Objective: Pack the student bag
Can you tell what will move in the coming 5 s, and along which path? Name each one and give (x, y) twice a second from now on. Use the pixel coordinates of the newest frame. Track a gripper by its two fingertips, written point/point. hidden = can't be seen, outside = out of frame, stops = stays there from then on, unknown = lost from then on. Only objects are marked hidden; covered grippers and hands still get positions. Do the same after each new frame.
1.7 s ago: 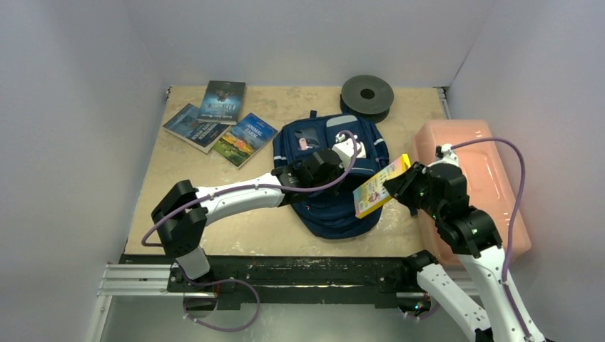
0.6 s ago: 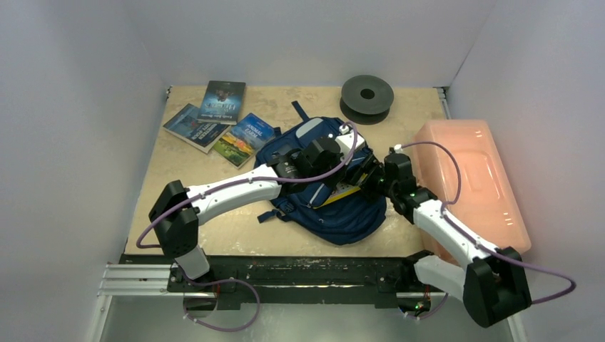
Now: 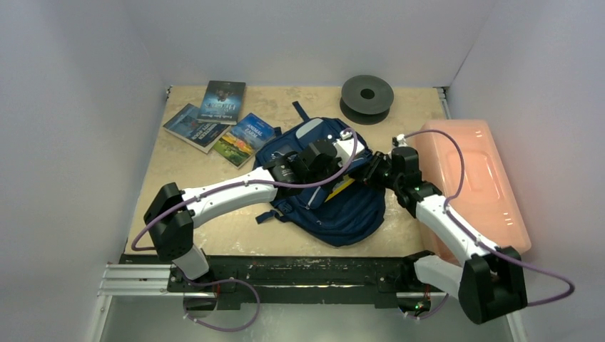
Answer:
navy blue backpack: (322, 181) (324, 182) (324, 182) (323, 182) (325, 182) (329, 186) (333, 187) (334, 187) (334, 187) (336, 186) (341, 194)
robot's left gripper: (342, 178)/(343, 179) (346, 178)/(353, 185) (285, 181)/(298, 180) (303, 205)/(313, 205) (313, 210)/(321, 213) (319, 224)/(323, 228) (312, 220)/(320, 220) (295, 207)/(308, 202) (289, 215)/(302, 207) (288, 204)/(303, 199) (286, 190)/(302, 188)
robot's right gripper: (352, 174)/(356, 177) (365, 173)/(383, 177) (312, 209)/(328, 210) (333, 202)/(349, 210) (332, 202)/(341, 207) (334, 203)/(335, 203) (320, 221)/(332, 222) (320, 228)/(330, 235) (320, 226)/(324, 231) (324, 230)/(324, 230) (324, 236)/(324, 236)

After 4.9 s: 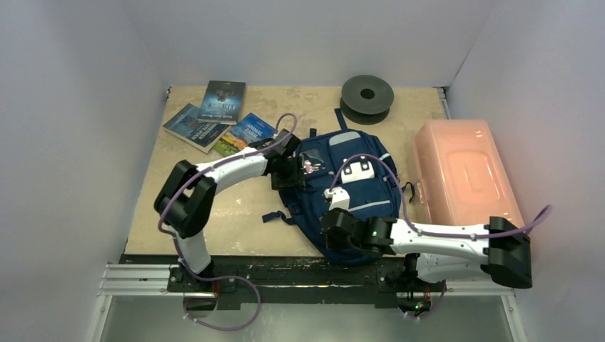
navy blue backpack: (341, 194) (343, 195) (341, 195) (336, 195) (329, 196) (321, 196) (318, 197) (315, 197) (309, 199) (300, 197) (289, 199)
robot's left gripper: (287, 190)/(303, 188) (306, 222)/(319, 213) (319, 216)/(320, 215) (292, 204)/(294, 203) (287, 205)/(288, 204) (273, 203)/(283, 201) (317, 209)/(326, 223) (336, 210)/(336, 212) (317, 214)/(318, 216) (308, 204)/(309, 205) (291, 191)/(291, 192)
robot's right gripper: (323, 236)/(323, 236) (323, 236)/(324, 236) (323, 236)/(323, 236) (327, 236)/(328, 236) (354, 239)/(354, 239) (362, 221)/(362, 221) (356, 217)/(357, 217) (359, 215)/(359, 215) (349, 207)/(350, 208) (351, 204)/(375, 212) (336, 199)/(343, 195)

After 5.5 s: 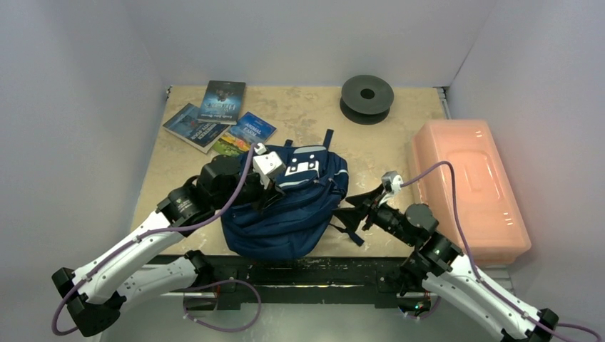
navy blue backpack: (284, 202) (276, 205) (273, 208) (274, 207) (293, 198) (323, 184) (333, 182) (335, 186) (335, 186) (333, 183) (332, 180)
robot's left gripper: (284, 191)/(285, 192) (277, 188)/(278, 189) (272, 190)/(273, 192) (271, 192)/(272, 193) (302, 184)/(303, 186) (327, 160)/(338, 172) (269, 214)/(288, 208) (265, 208)/(286, 204) (290, 223)/(309, 228) (314, 237)/(328, 241) (309, 244)/(326, 244)
robot's right gripper: (332, 210)/(345, 199) (331, 220)/(342, 208) (322, 218)/(336, 205) (326, 210)/(326, 209) (330, 224)/(331, 224) (338, 224)/(338, 224) (335, 235)/(336, 235) (314, 238)/(329, 238) (330, 232)/(349, 247) (335, 226)/(345, 239) (339, 230)/(339, 230)

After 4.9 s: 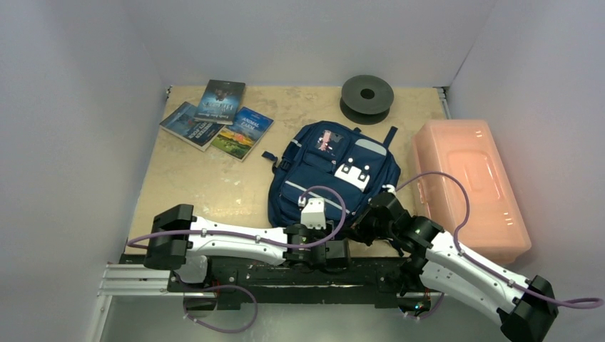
robot's left gripper: (311, 244)/(328, 244) (311, 238)/(323, 236) (309, 236)/(317, 235) (314, 233)/(318, 232) (314, 231)/(321, 230) (317, 228)/(318, 228) (292, 232)/(293, 232) (307, 229)/(328, 236) (328, 223)/(343, 227) (326, 228)/(330, 229) (288, 221)/(289, 222)
robot's right gripper: (339, 230)/(339, 230) (340, 228)/(340, 228) (340, 227)/(340, 227) (340, 227)/(340, 227) (340, 226)/(340, 226) (341, 224)/(341, 224) (354, 218)/(354, 218) (358, 213)/(358, 213) (357, 212)/(357, 212) (358, 213)/(358, 213) (363, 211)/(363, 212)

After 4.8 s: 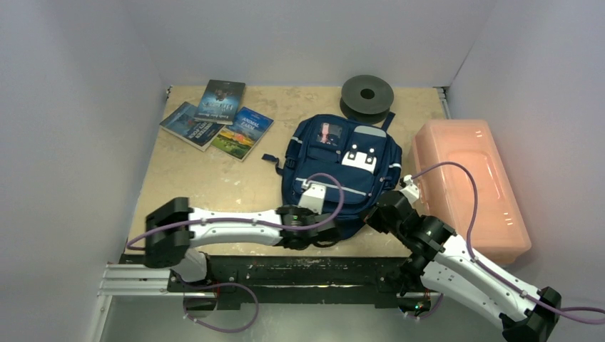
robot's left gripper: (304, 228)/(305, 228) (274, 200)/(276, 200) (275, 195)/(276, 195) (282, 202)/(283, 203) (281, 202)/(282, 203) (276, 198)/(277, 198) (275, 174)/(277, 174) (229, 145)/(247, 132) (229, 135)/(232, 115) (228, 124)/(228, 105) (229, 117)/(229, 115)
robot's right gripper: (362, 213)/(362, 213) (363, 208)/(363, 208) (342, 208)/(349, 208) (285, 217)/(298, 200) (293, 208)/(299, 201) (296, 205)/(296, 205) (305, 204)/(305, 204) (308, 190)/(308, 190) (305, 188)/(305, 188) (306, 184)/(306, 184) (307, 183)/(307, 183)

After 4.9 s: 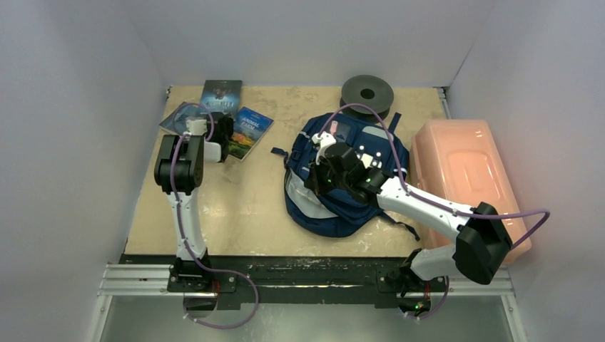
navy blue backpack: (345, 175) (344, 171) (340, 164) (340, 159) stops
dark book with glowing blue cover art: (219, 101) (224, 116) (248, 144) (300, 187) (306, 160) (317, 153) hidden hidden hidden hidden hidden
robot's left gripper: (229, 119)/(229, 115) (223, 128)/(223, 125) (228, 162)/(229, 160) (271, 196)/(273, 194) (281, 171)/(282, 169) (293, 162)/(294, 160) (322, 156)/(324, 154) (331, 161)/(336, 156) (344, 165)/(345, 164) (328, 175)/(341, 160) (247, 177)/(270, 163)
robot's right gripper: (306, 183)/(306, 183) (308, 163)/(308, 163) (316, 138)/(316, 138) (309, 130)/(309, 131) (311, 126)/(311, 126) (313, 123)/(313, 123) (311, 120)/(311, 120) (312, 118)/(312, 118) (314, 117)/(314, 117) (316, 119)/(316, 119) (321, 127)/(321, 127)

